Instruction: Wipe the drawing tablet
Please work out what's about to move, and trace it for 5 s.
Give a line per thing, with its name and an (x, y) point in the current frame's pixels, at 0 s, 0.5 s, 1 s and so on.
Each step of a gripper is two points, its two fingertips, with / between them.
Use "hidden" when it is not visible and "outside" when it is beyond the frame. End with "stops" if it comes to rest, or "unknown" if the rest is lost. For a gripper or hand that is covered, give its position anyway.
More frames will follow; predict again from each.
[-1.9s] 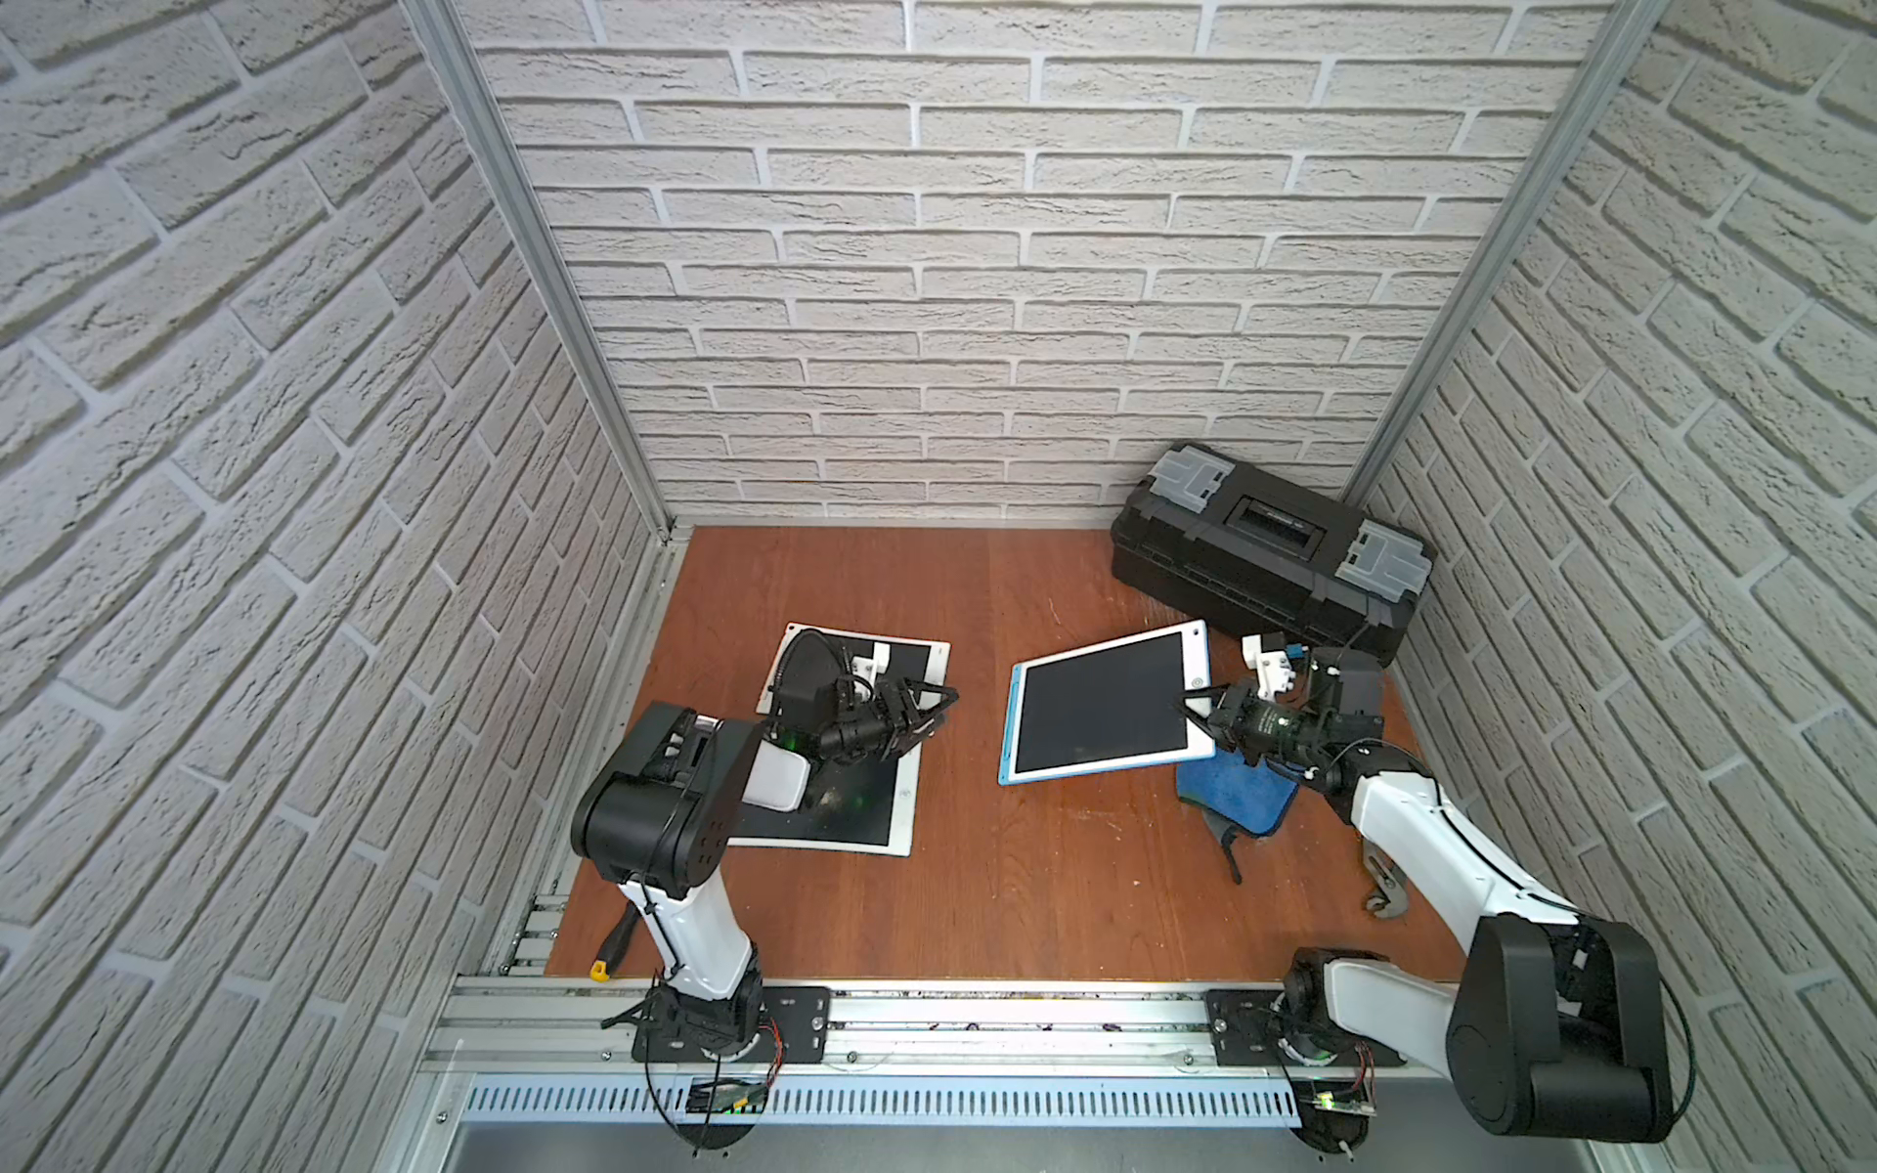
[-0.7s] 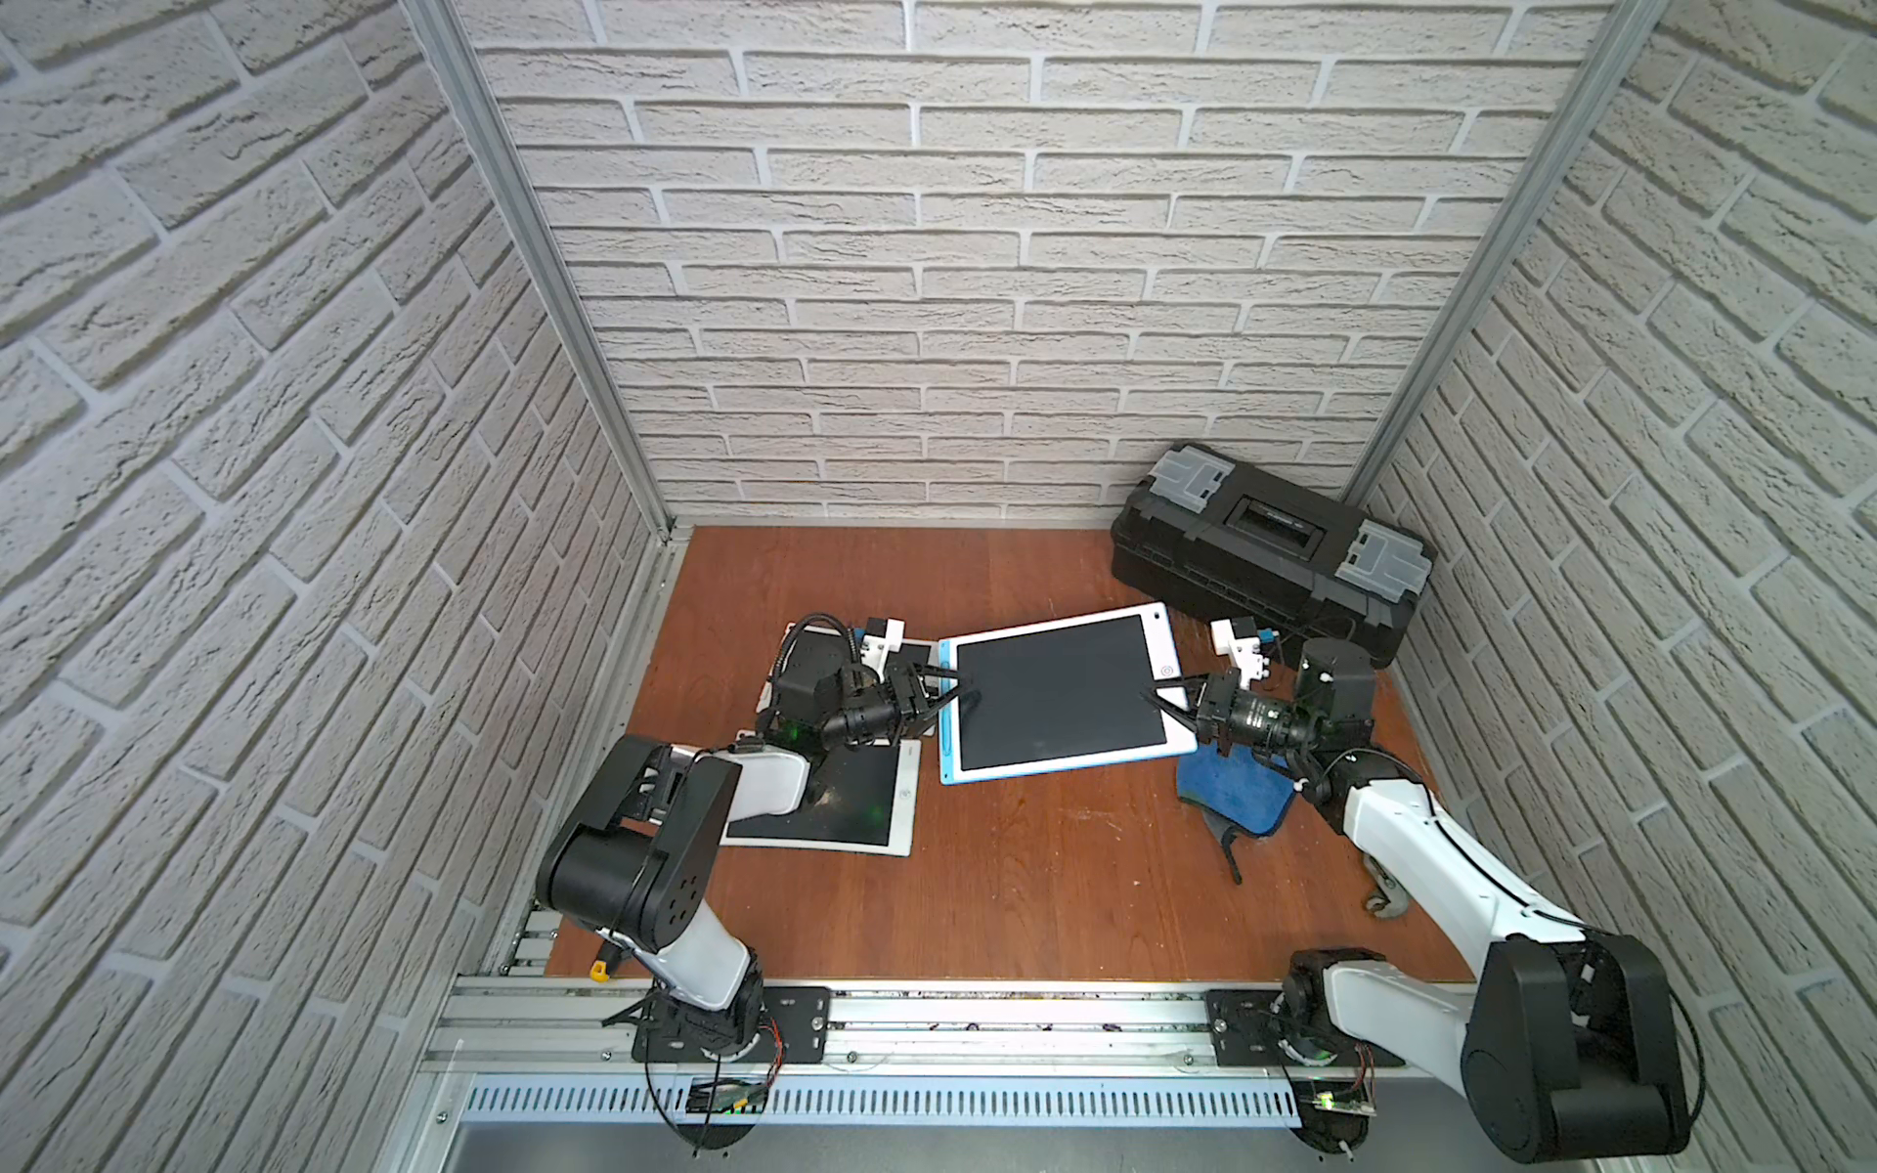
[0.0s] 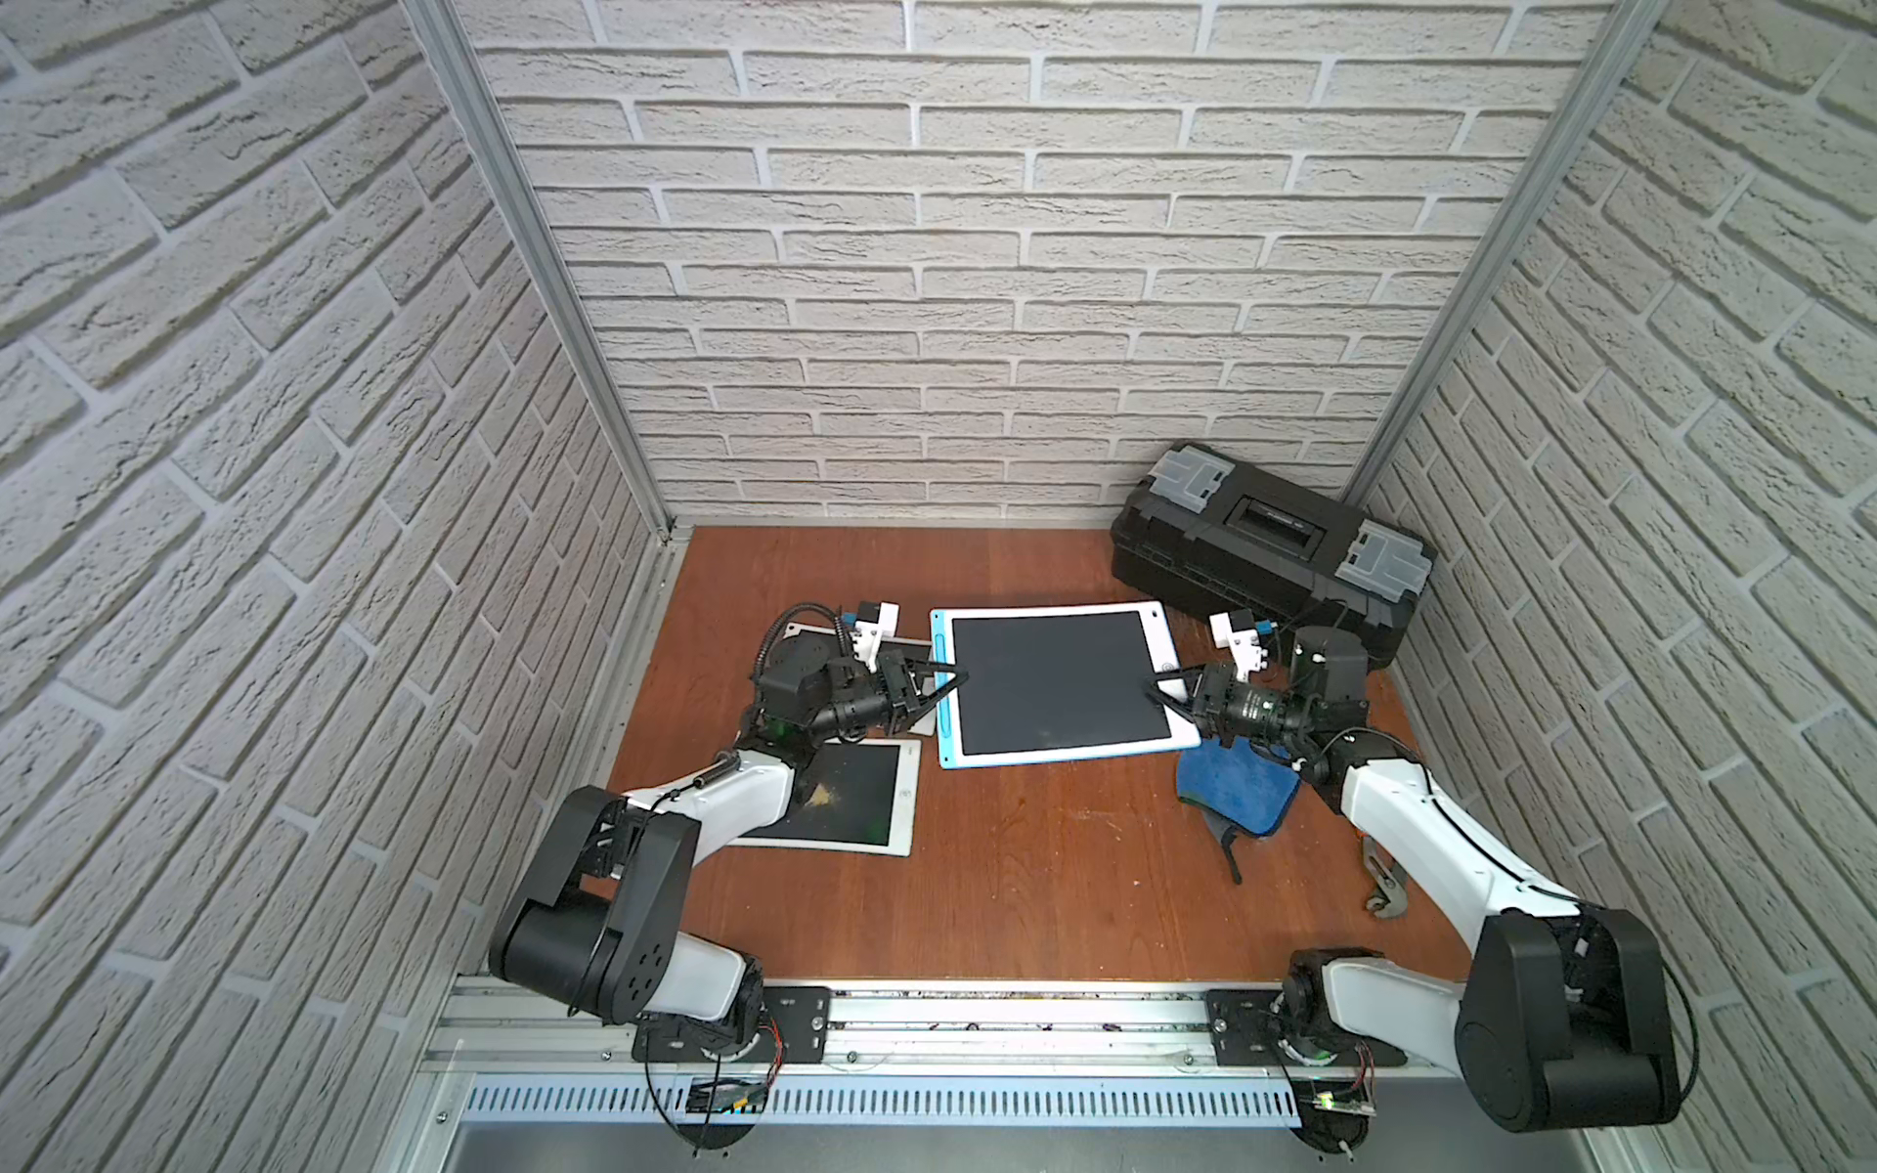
blue-backed drawing tablet: (1059, 683) (1050, 667) (1056, 706) (1071, 801) (1066, 841) (1069, 870) (1087, 884) (1082, 887) (1072, 887) stops
blue cloth: (1238, 780) (1238, 776) (1238, 773) (1244, 757) (1299, 697) (1262, 694) (1183, 745) (1095, 799) (1056, 817) (1112, 773) (1042, 855)
robot's left gripper: (967, 681)/(968, 678) (1051, 654)/(1056, 656) (1038, 743)/(1040, 749) (1041, 847)/(1040, 852) (1035, 874)/(1033, 880) (1026, 911)/(1023, 915) (1042, 925)/(1039, 928) (1032, 917)/(1029, 921) (1016, 921)/(1012, 924) stops
robot's right gripper: (1140, 683)/(1144, 689) (1185, 675)/(1221, 695) (1227, 738)/(1279, 760) (1216, 768)/(1264, 788) (1332, 669)/(1336, 670) (1286, 702)/(1291, 704) (1211, 746)/(1215, 746) (1076, 832)/(1078, 830) (1046, 824)/(1048, 823) (1145, 770)/(1149, 769) (1028, 906)/(1031, 904)

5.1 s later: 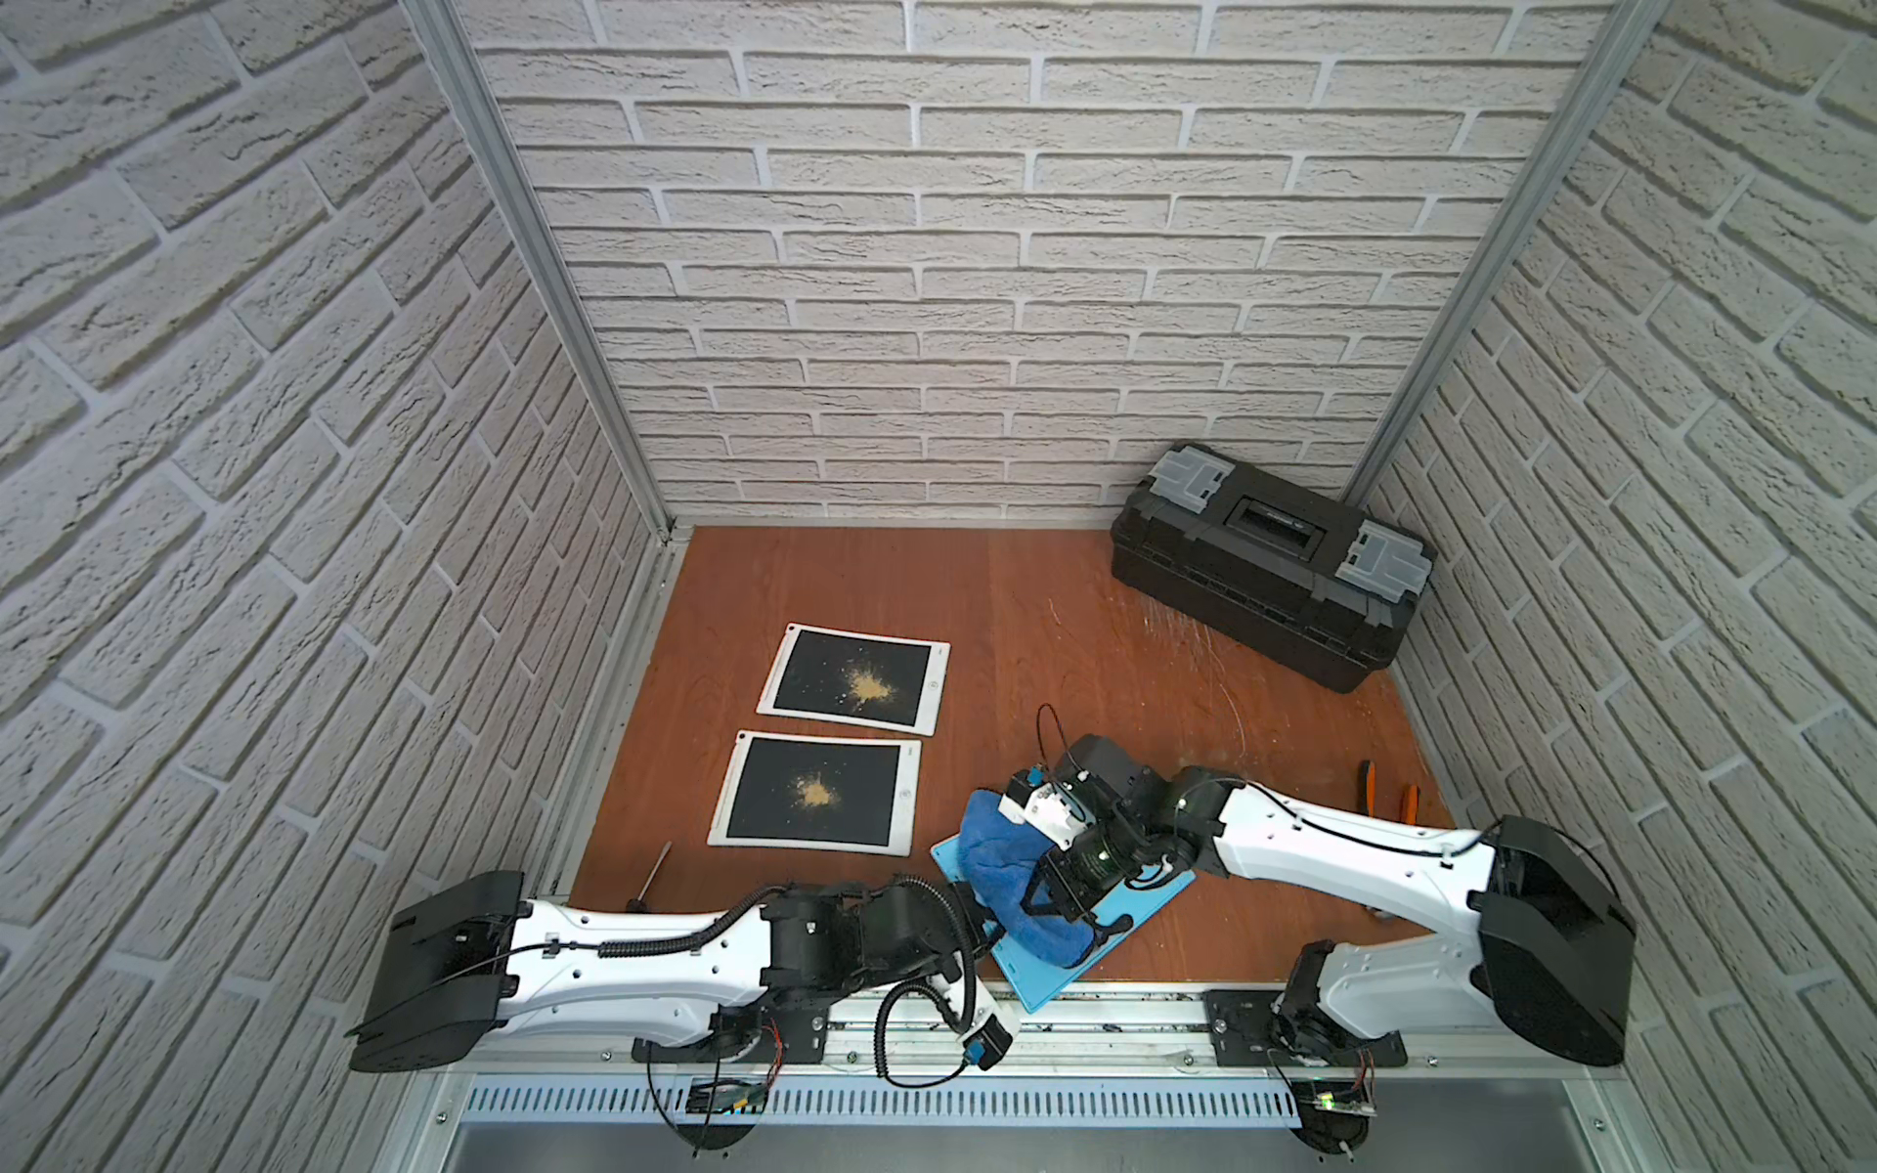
blue-backed drawing tablet: (1062, 886) (1065, 871) (1062, 873) (1059, 874) (1059, 872) (1052, 866) (1046, 860) (1043, 856) (1038, 856) (1038, 847) (1027, 780)
blue cloth: (1024, 877) (1170, 818) (1109, 777) (1102, 782) (1150, 821) (1108, 781) (1053, 771) (1018, 835) (1021, 856) (1147, 815) (1220, 774)
robot's left gripper: (1006, 920)/(1002, 923) (1012, 907)/(1008, 911) (1011, 907)/(1007, 911) (1009, 907)/(1005, 911) (1005, 907)/(1002, 910) (1002, 898)/(999, 901) (999, 891)/(996, 894) (998, 890)/(995, 893) (990, 893)/(987, 896) (992, 884)/(989, 887) (998, 796)/(998, 802)
robot's right gripper: (1027, 906)/(1030, 904) (1159, 798)/(1163, 797) (1127, 763)/(1131, 761) (1099, 766)/(1103, 765) (1144, 829)/(1147, 827) (1144, 837)/(1148, 836) (1087, 757)/(1090, 756) (1112, 870)/(1116, 868) (1039, 889)/(1042, 888) (1164, 823)/(1168, 823) (1265, 775)/(1270, 776)

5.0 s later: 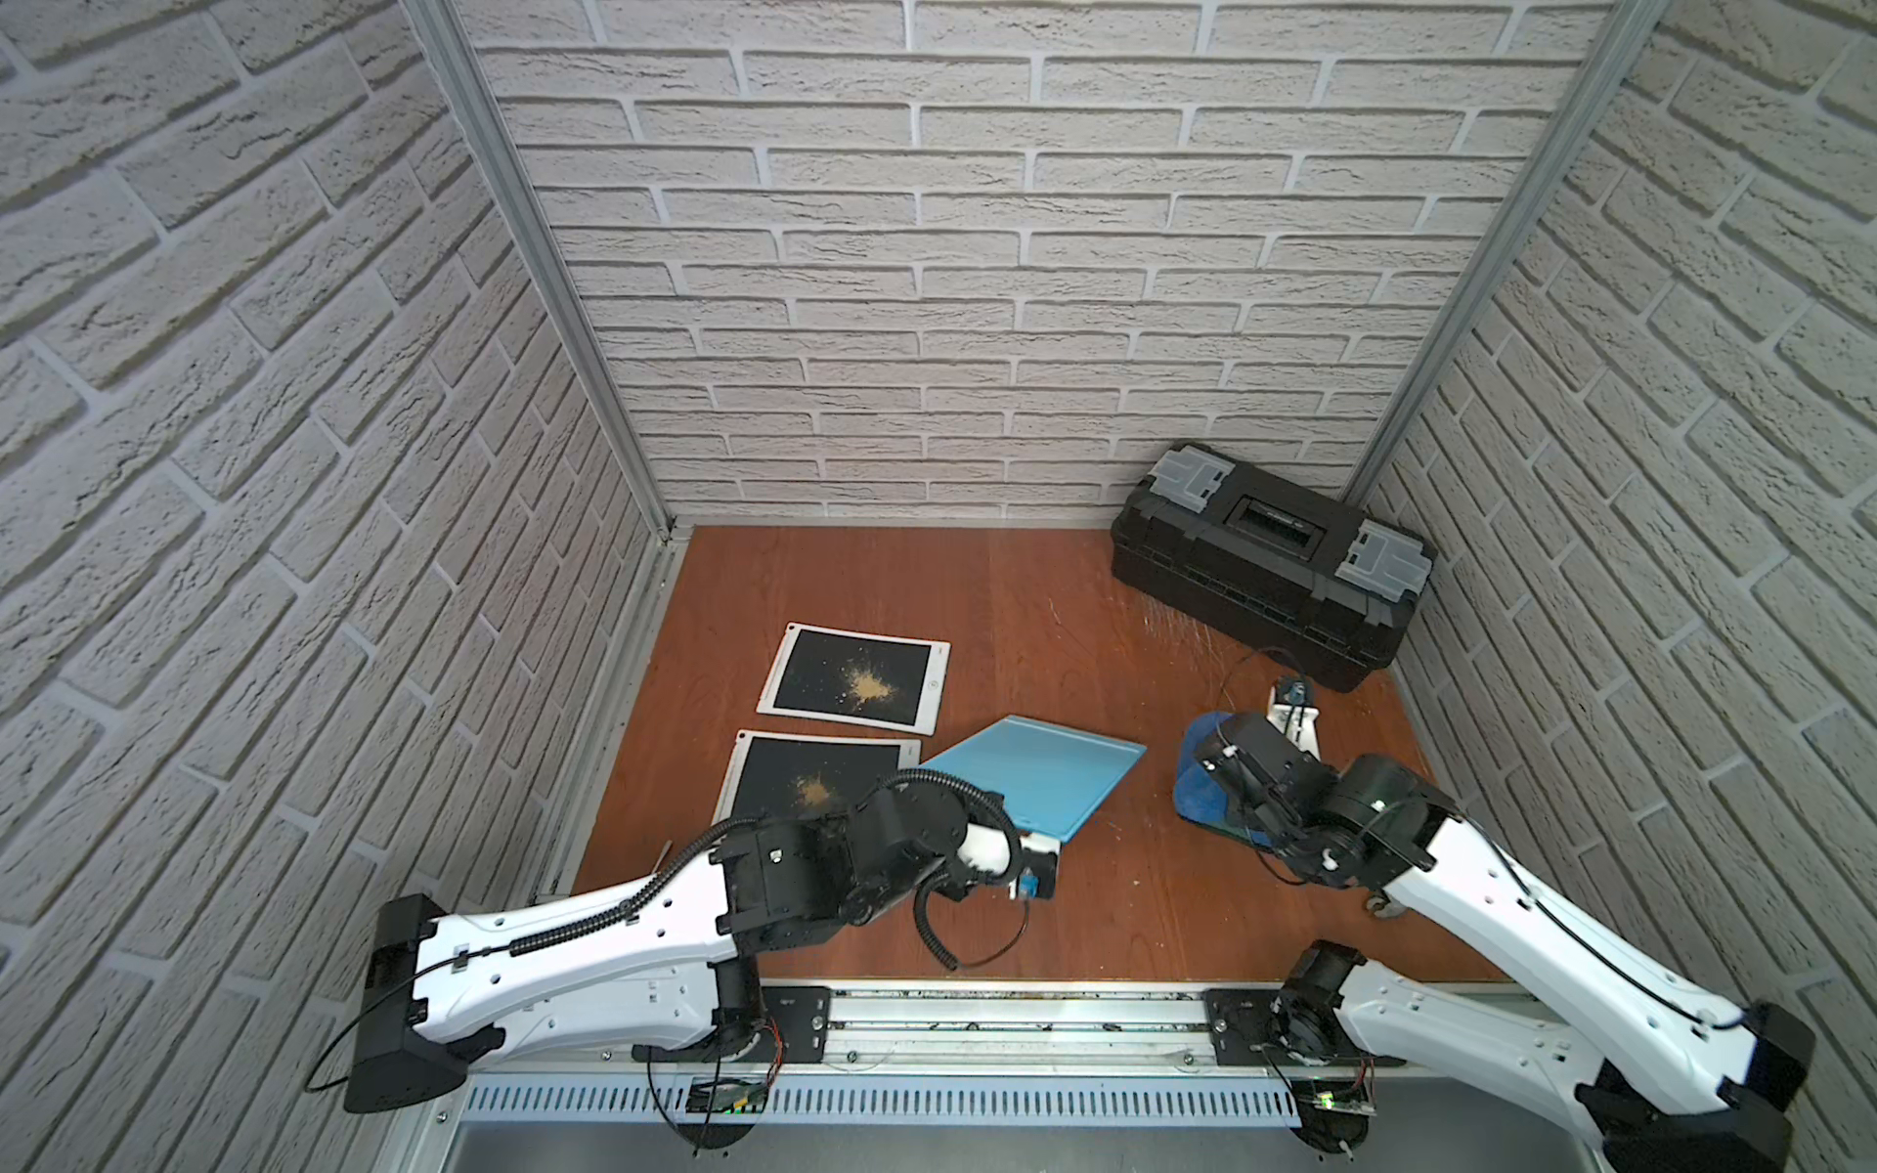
blue-backed drawing tablet: (1027, 780) (1021, 648) (1044, 595) (1062, 613) (965, 616) (942, 610) (944, 607) (944, 613) (951, 618) (999, 676) (1025, 733)
blue cloth: (1220, 774) (1273, 760) (1264, 754) (1235, 762) (1135, 839) (1074, 839) (1073, 821) (1067, 821) (1121, 779) (1197, 723) (1176, 737)
robot's left gripper: (998, 796)/(998, 802) (993, 640)/(997, 643) (981, 582)/(983, 581) (993, 593)/(995, 592) (909, 604)/(912, 603) (887, 599)/(890, 599) (888, 597)/(892, 597) (890, 603)/(893, 602) (892, 606)/(895, 606) (946, 632)/(949, 631) (954, 727)/(957, 725)
robot's right gripper: (1266, 775)/(1270, 776) (1325, 766)/(1330, 767) (1317, 761)/(1321, 762) (1280, 760)/(1284, 761) (1136, 810)/(1139, 808) (1044, 826)/(1116, 804) (1075, 822)/(1142, 825) (1061, 825)/(1124, 830) (1096, 801)/(1100, 801) (1206, 696)/(1211, 695) (1161, 727)/(1166, 726)

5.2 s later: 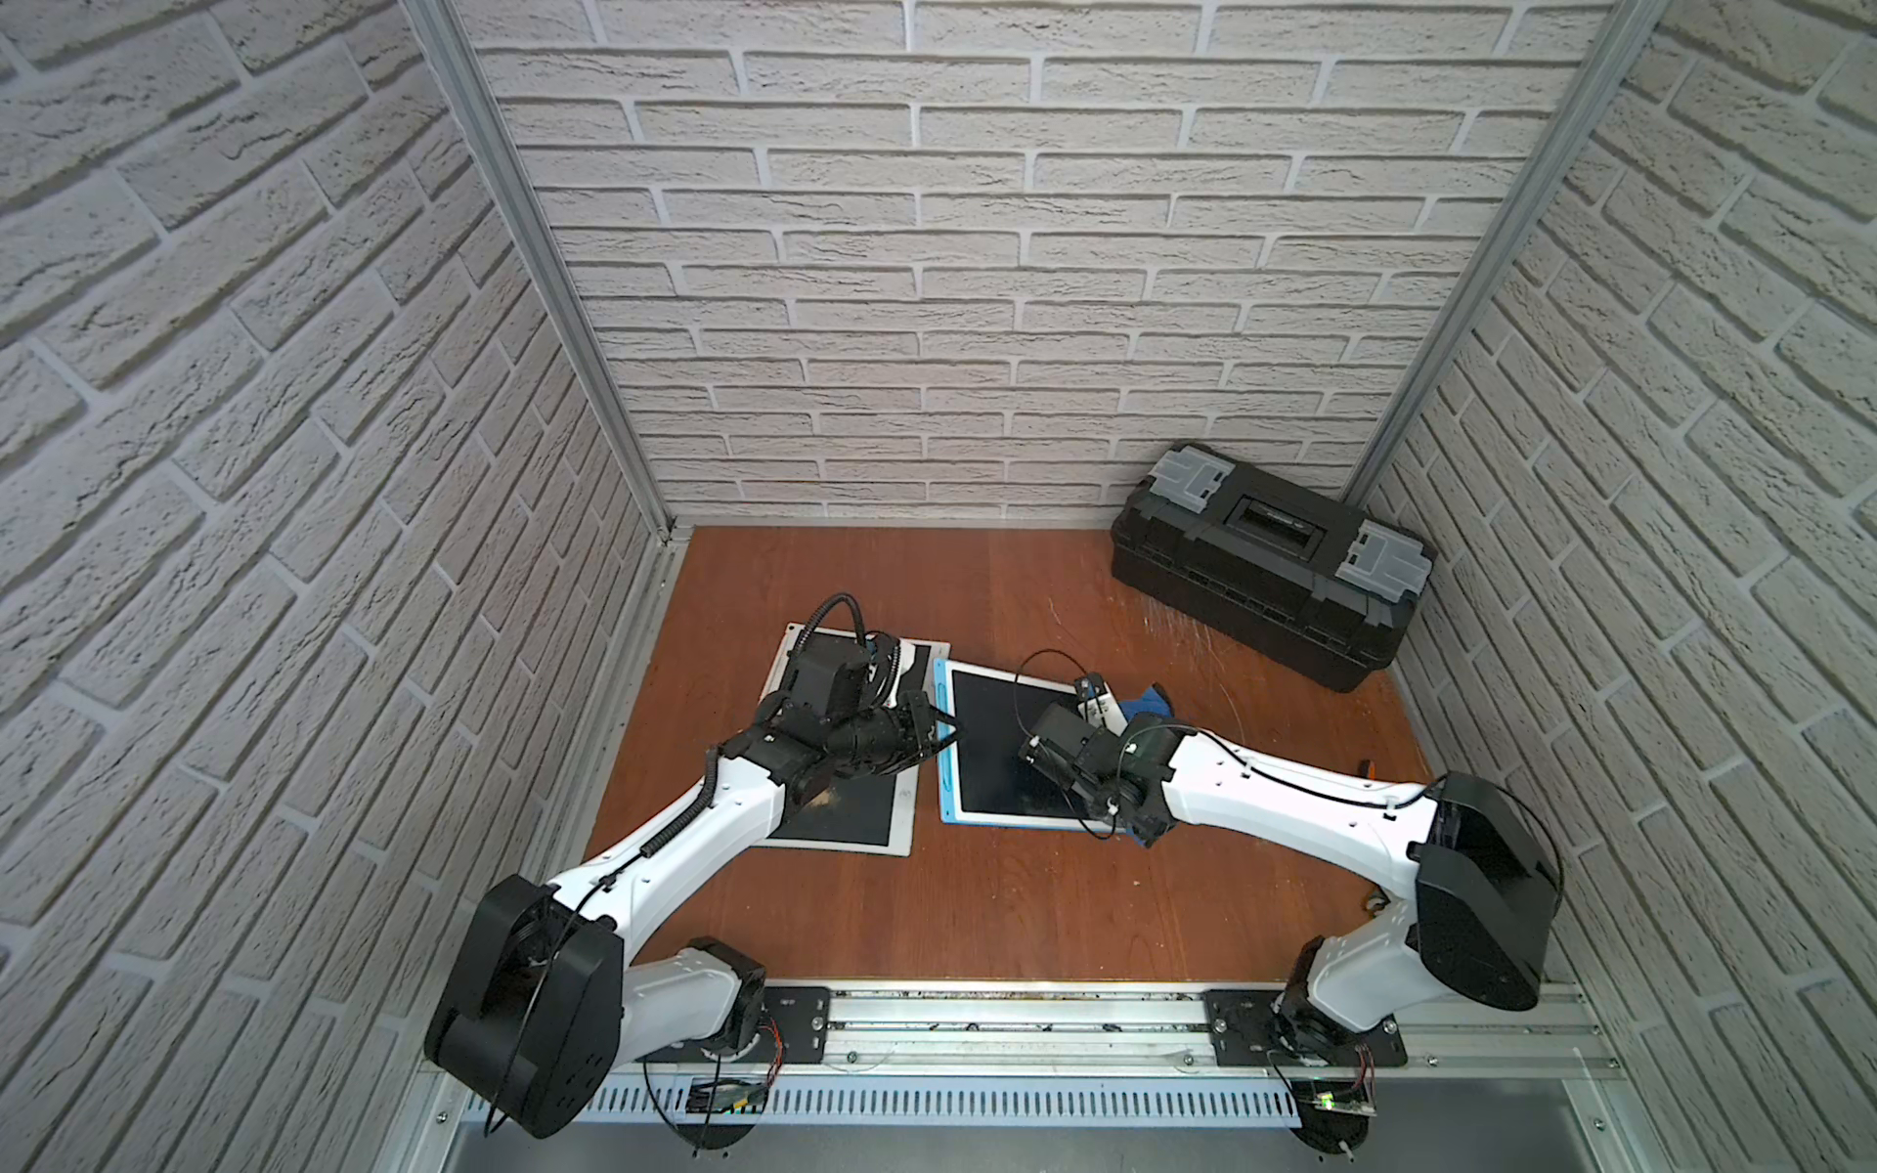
blue-backed drawing tablet: (1027, 751) (1012, 748) (1003, 745) (994, 736) stops
blue cloth: (1138, 762) (1088, 815) (1000, 818) (1100, 806) (942, 821) (1041, 753) (1042, 718) (971, 697) (969, 724) (946, 774) (1085, 792)
robot's right gripper: (1129, 763)/(1133, 761) (1064, 816)/(1069, 815) (991, 814)/(995, 813) (1089, 798)/(1093, 798) (928, 821)/(931, 819) (1069, 724)/(1072, 724) (1074, 707)/(1078, 707) (940, 693)/(944, 693) (1069, 713)/(1073, 713) (948, 757)/(952, 756) (1103, 775)/(1107, 775)

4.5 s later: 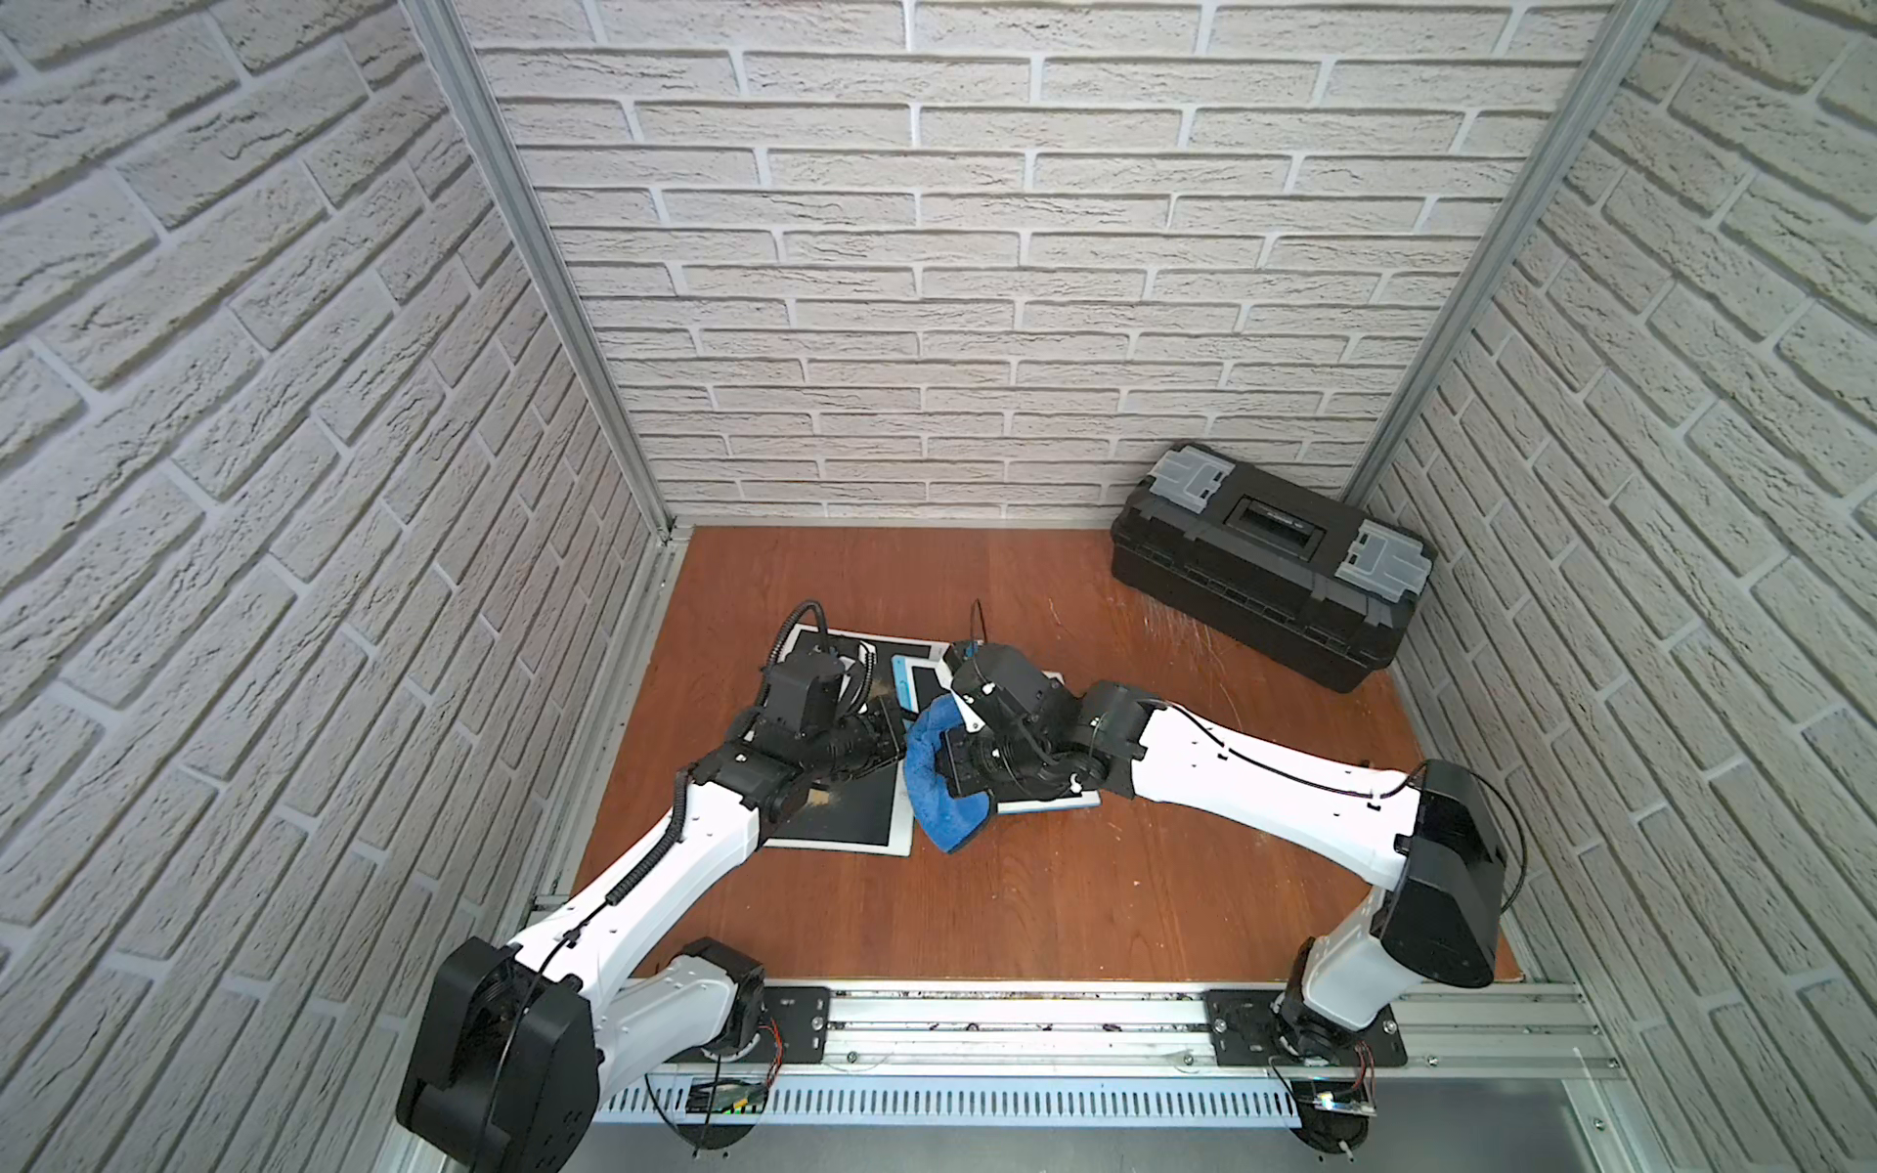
blue-backed drawing tablet: (991, 736) (986, 736) (994, 674) (1004, 602) (1008, 567) (1006, 575) stops
blue cloth: (944, 777) (1094, 793) (1165, 767) (1224, 735) (1249, 726) (1233, 742) (1155, 749) (1077, 755) (1014, 764) (996, 777) (995, 777)
robot's left gripper: (927, 728)/(931, 726) (922, 727)/(926, 726) (907, 657)/(910, 655) (961, 545)/(963, 543) (944, 551)/(946, 549) (940, 562)/(944, 557) (878, 565)/(922, 541) (751, 534)/(829, 524) (712, 740)/(781, 703) (730, 774)/(784, 730) (712, 790)/(768, 745)
robot's right gripper: (942, 758)/(946, 757) (1113, 779)/(1117, 779) (1222, 673)/(1227, 674) (1271, 705)/(1276, 706) (1262, 720)/(1267, 720) (1246, 735)/(1251, 736) (1220, 742)/(1225, 742) (1139, 746)/(1143, 746) (1012, 757)/(1016, 756) (994, 767)/(998, 766) (996, 772)/(1000, 771)

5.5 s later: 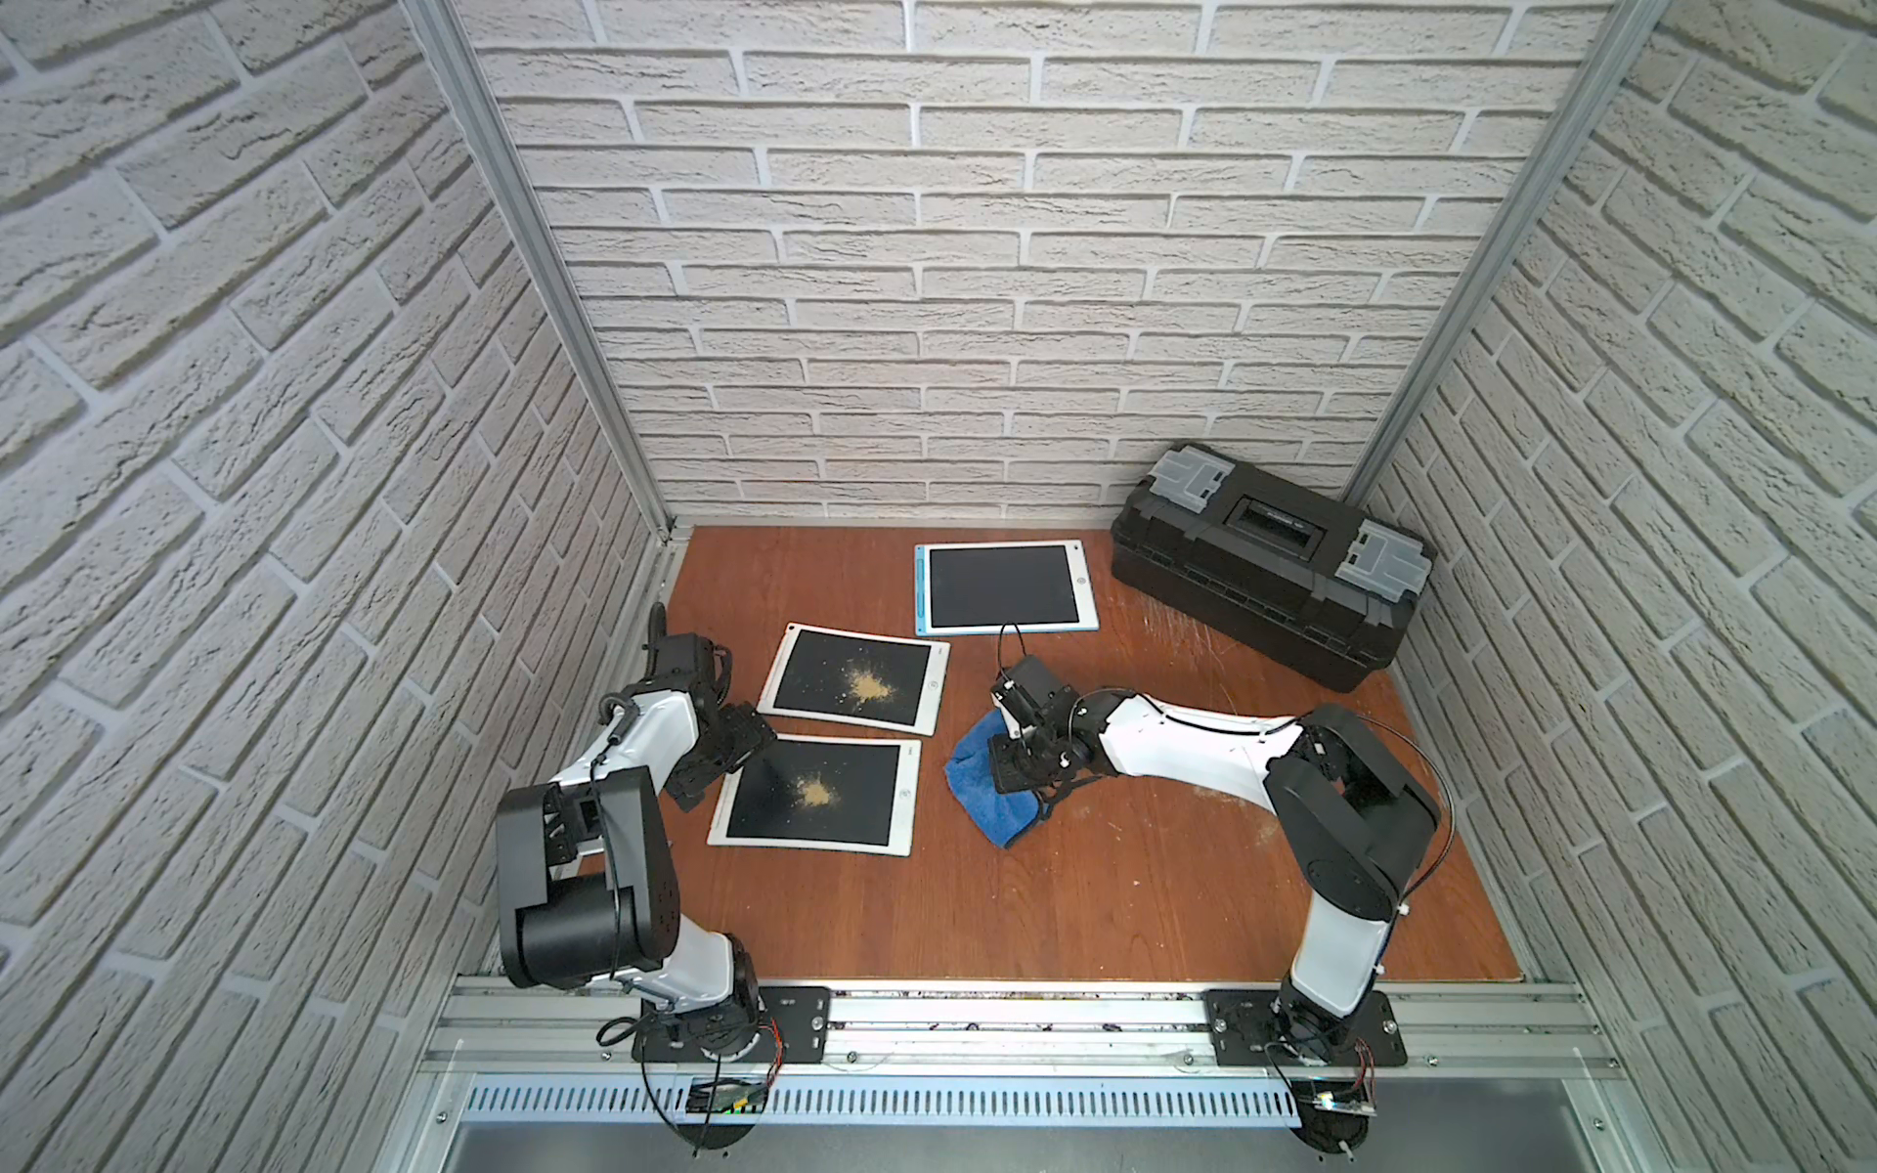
blue cloth: (997, 777) (1018, 777) (1103, 792) (1155, 783) (1135, 757) (1150, 760) (1120, 777) (1085, 791) (1082, 798) (1087, 788) (1100, 774)
white tablet with dusty screen: (815, 792) (839, 789) (921, 798) (927, 798) (927, 798) (927, 798) (927, 798) (929, 798) (941, 800) (967, 804) (982, 801)
robot's left gripper: (704, 793)/(759, 746) (744, 782)/(798, 740) (822, 802)/(881, 768) (829, 793)/(891, 766) (792, 725)/(854, 699) (797, 765)/(860, 739) (816, 802)/(867, 781) (822, 809)/(870, 786) (842, 803)/(881, 777) (864, 819)/(900, 796) (869, 794)/(914, 789)
robot's right gripper: (997, 774)/(1001, 773) (1022, 770)/(1026, 770) (1105, 779)/(1109, 779) (1157, 771)/(1161, 771) (1141, 747)/(1145, 747) (1155, 751)/(1159, 751) (1128, 769)/(1132, 769) (1079, 776)/(1083, 775) (1072, 777)/(1077, 776) (1076, 776)/(1080, 775) (1118, 744)/(1122, 743)

